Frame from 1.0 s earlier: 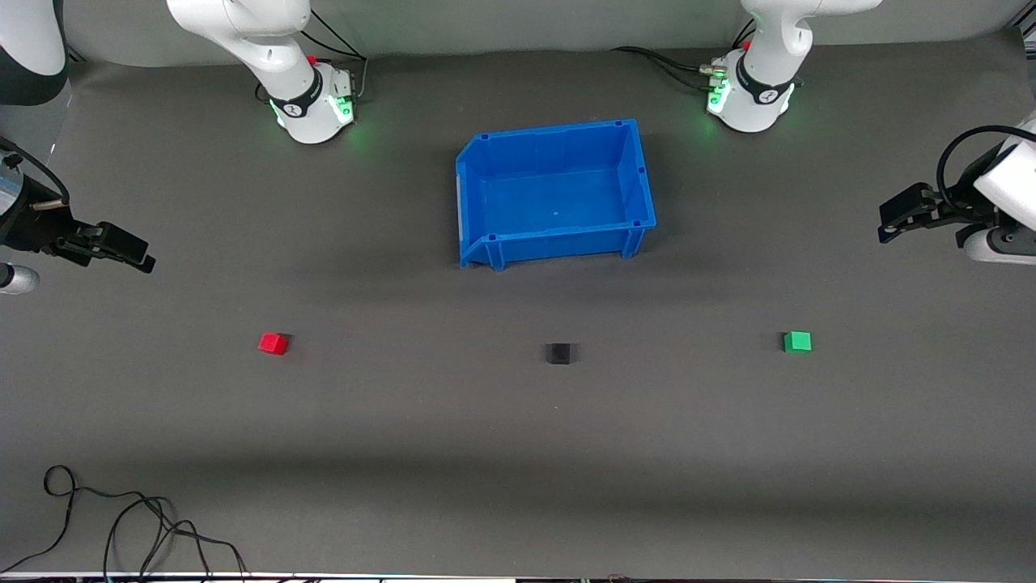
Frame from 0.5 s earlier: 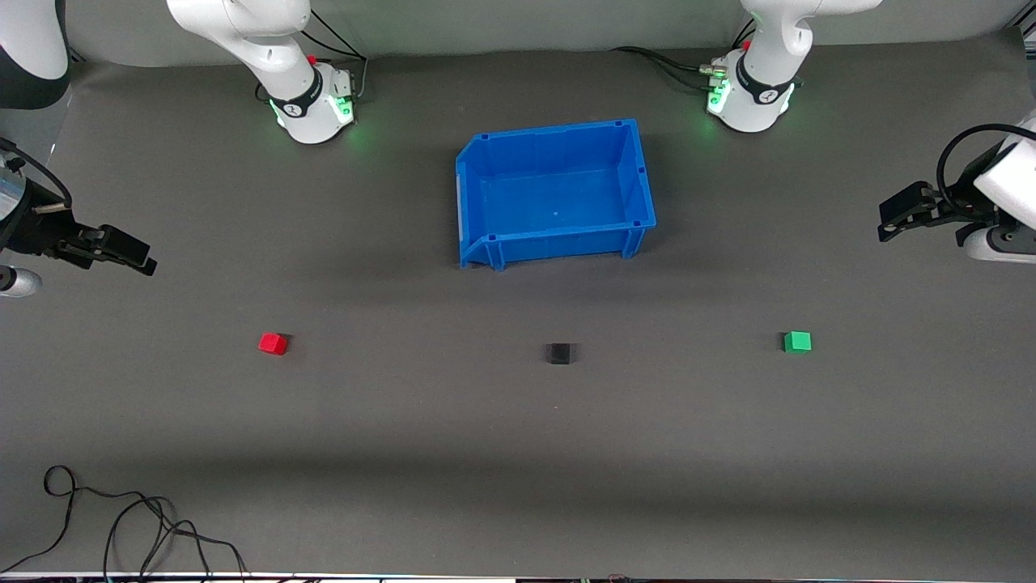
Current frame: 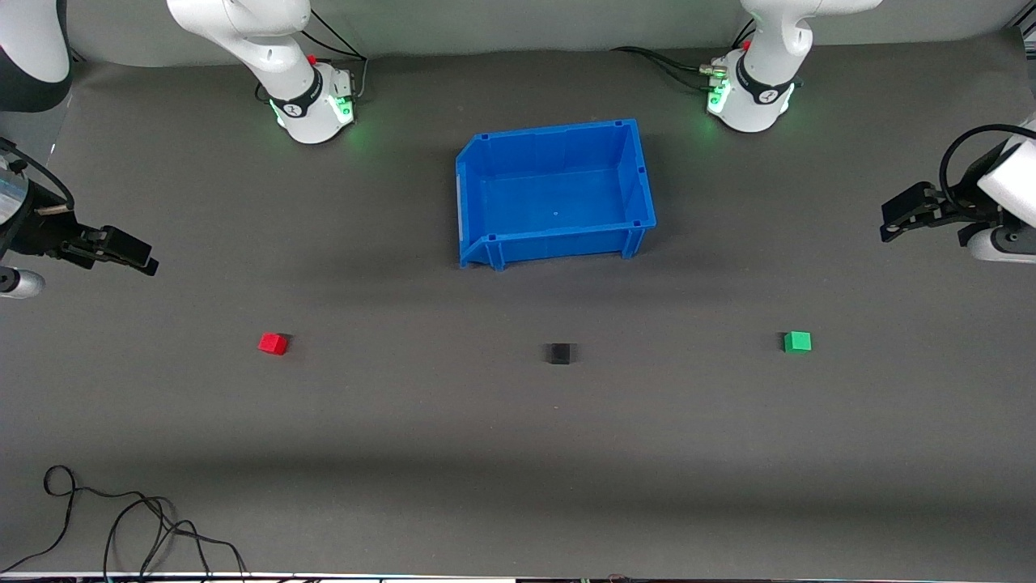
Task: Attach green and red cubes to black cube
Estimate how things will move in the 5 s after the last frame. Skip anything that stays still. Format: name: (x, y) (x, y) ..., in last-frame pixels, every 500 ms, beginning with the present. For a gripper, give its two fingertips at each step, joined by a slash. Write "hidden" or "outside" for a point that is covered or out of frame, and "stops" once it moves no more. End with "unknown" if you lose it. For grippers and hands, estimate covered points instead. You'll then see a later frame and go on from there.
red cube: (274, 343) (274, 343) (274, 343) (274, 343) (274, 343) (274, 343) (274, 343) (327, 355) (388, 368) (450, 377) (506, 354)
green cube: (796, 342) (796, 342) (796, 342) (796, 342) (796, 342) (796, 342) (796, 342) (766, 351) (730, 361) (680, 368) (624, 358)
robot's left gripper: (881, 238)/(953, 241) (894, 257)/(952, 231) (913, 280)/(933, 231) (878, 316)/(877, 267) (833, 346)/(825, 302) (804, 363)/(796, 321) (802, 361)/(796, 326) (799, 355)/(796, 339) (765, 380)/(761, 363) (679, 379)/(675, 361) (623, 368)/(621, 352)
robot's right gripper: (97, 264)/(154, 270) (150, 305)/(201, 311) (202, 334)/(246, 340) (236, 342)/(276, 348) (249, 346)/(287, 352) (263, 346)/(284, 349) (265, 348)/(281, 351) (288, 352)/(300, 362) (364, 363)/(370, 379) (452, 371)/(453, 389) (509, 343)/(509, 361)

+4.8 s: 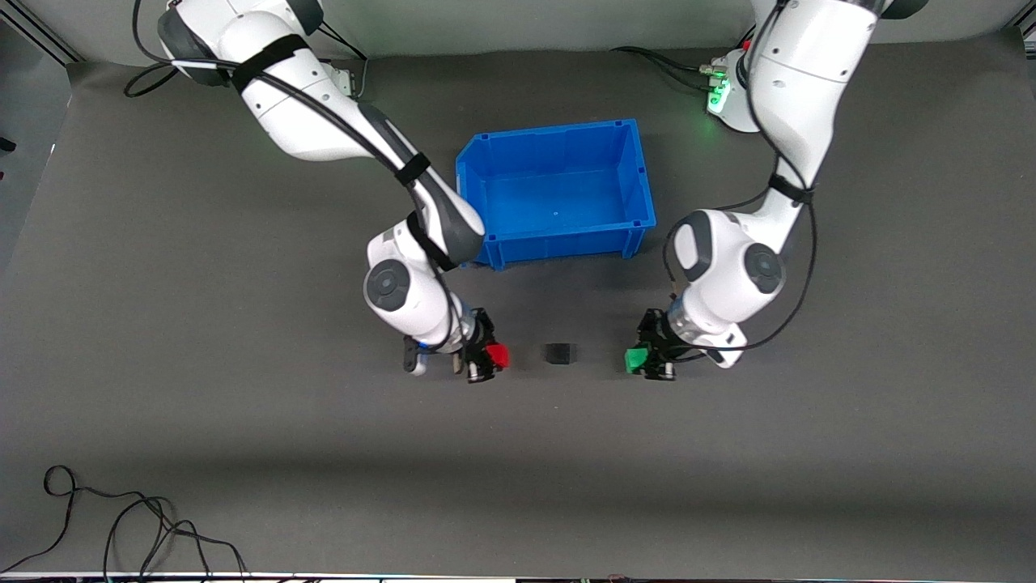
red cube: (497, 356) (525, 348) (536, 354) (541, 356) stops
green cube: (636, 360) (600, 355) (591, 356) (585, 355) stops
robot's left gripper: (635, 371)/(633, 354) (601, 365)/(599, 349) (587, 366)/(586, 351) (587, 367)/(585, 351) (579, 365)/(577, 350) (578, 371)/(575, 347) (622, 394)/(620, 352) (732, 367)/(752, 324) (834, 299)/(881, 276) (875, 277)/(937, 267) (884, 265)/(949, 259)
robot's right gripper: (498, 350)/(498, 368) (525, 343)/(524, 361) (533, 353)/(531, 370) (540, 352)/(538, 369) (543, 348)/(541, 370) (541, 350)/(536, 392) (492, 342)/(495, 391) (343, 280)/(364, 334) (117, 215)/(159, 248) (29, 241)/(90, 251) (67, 261)/(127, 267)

